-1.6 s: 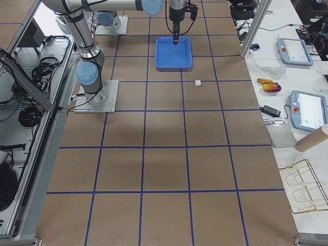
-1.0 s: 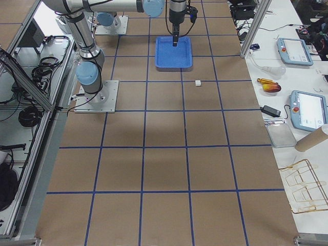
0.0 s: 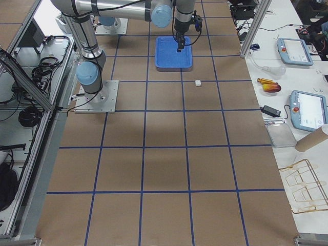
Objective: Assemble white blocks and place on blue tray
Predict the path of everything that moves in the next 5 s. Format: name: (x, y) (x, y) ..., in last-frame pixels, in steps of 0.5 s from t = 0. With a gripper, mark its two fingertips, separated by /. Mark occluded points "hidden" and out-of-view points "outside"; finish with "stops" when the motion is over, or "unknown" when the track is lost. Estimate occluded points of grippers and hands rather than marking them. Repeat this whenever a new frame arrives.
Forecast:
small white block: hidden hidden hidden (193, 18) (193, 18) (193, 18) (193, 17) (194, 17) (192, 18) (187, 27) (182, 35)
robot's left gripper: outside/(196, 2) (203, 6)/(204, 12) (204, 12)/(205, 18) (198, 12)/(198, 18) (195, 13)/(194, 19) (195, 16)/(195, 21) (195, 18)/(195, 20) (195, 17)/(195, 19) (197, 16)/(197, 18) (190, 27)/(190, 30) (181, 40)/(181, 43)
robot's right gripper: (177, 41)/(179, 52) (187, 57)/(197, 67) (193, 73)/(206, 79) (196, 79)/(209, 83) (196, 84)/(209, 87) (195, 85)/(208, 87) (194, 84)/(207, 85) (193, 84)/(205, 84) (192, 84)/(204, 84) (193, 84)/(202, 84) (195, 84)/(200, 85)

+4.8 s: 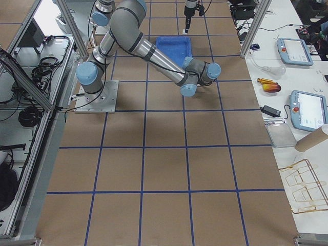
small white block: (198, 83) hidden hidden hidden hidden hidden (178, 53) (177, 54) stops
small white block: (184, 32) (180, 38) (176, 45) (174, 49) hidden hidden hidden hidden hidden hidden hidden
robot's left gripper: (184, 34)/(184, 37) (179, 43)/(179, 46) (177, 47)/(177, 49) (175, 48)/(175, 51) (177, 43)/(178, 48) (182, 32)/(183, 37) (181, 37)/(181, 38) (179, 41)/(179, 41) (180, 42)/(180, 42) (179, 43)/(179, 43) (178, 45)/(178, 45)
robot's right gripper: (194, 84)/(201, 84) (195, 84)/(200, 84) (194, 78)/(200, 79) (192, 69)/(197, 70) (187, 63)/(192, 64) (181, 57)/(186, 58) (176, 54)/(181, 54) (174, 55)/(178, 55) stops

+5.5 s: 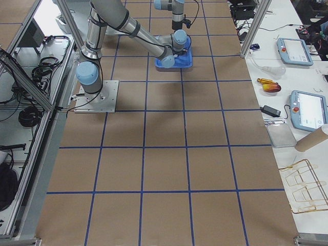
robot's left gripper: (176, 47)/(176, 47) (176, 48)/(176, 48) (175, 48)/(175, 48) (174, 49)/(174, 49) (175, 49)/(175, 49) (174, 49)/(175, 49) (174, 49)/(174, 49) (174, 49)/(174, 49) (176, 47)/(176, 47) (183, 35)/(183, 35) (190, 13)/(190, 13)
robot's right gripper: (173, 56)/(178, 56) (173, 56)/(177, 56) (172, 56)/(177, 56) (170, 56)/(175, 55) (169, 55)/(177, 55) (170, 52)/(181, 53) (171, 51)/(182, 55) (175, 48)/(184, 57) (182, 42)/(187, 54) (181, 45)/(182, 57) (178, 41)/(175, 52)

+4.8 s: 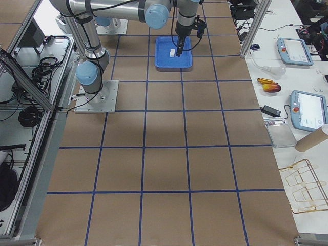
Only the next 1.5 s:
robot's left gripper: (187, 25)/(187, 25) (192, 0)/(192, 1) outside outside
robot's right gripper: (180, 44)/(178, 56) (177, 38)/(173, 49) (175, 37)/(172, 47) (175, 36)/(172, 46)

